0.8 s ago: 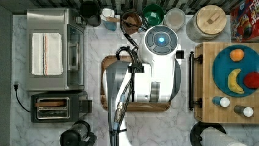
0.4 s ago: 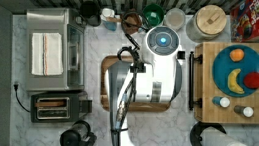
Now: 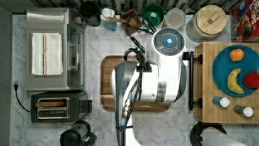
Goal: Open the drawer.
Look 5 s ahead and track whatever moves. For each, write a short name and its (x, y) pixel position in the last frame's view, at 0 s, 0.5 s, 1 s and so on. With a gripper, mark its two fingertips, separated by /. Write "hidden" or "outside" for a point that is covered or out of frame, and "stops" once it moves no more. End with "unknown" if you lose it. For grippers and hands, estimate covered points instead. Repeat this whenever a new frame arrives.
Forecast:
gripper: (160, 75)/(144, 61) (168, 70)/(149, 63) (176, 74)/(157, 69) (184, 74)/(164, 72) (198, 71)/(178, 70) (205, 69)/(185, 68) (204, 68)/(185, 66) (199, 71)/(181, 69) (195, 76)/(178, 75) stops

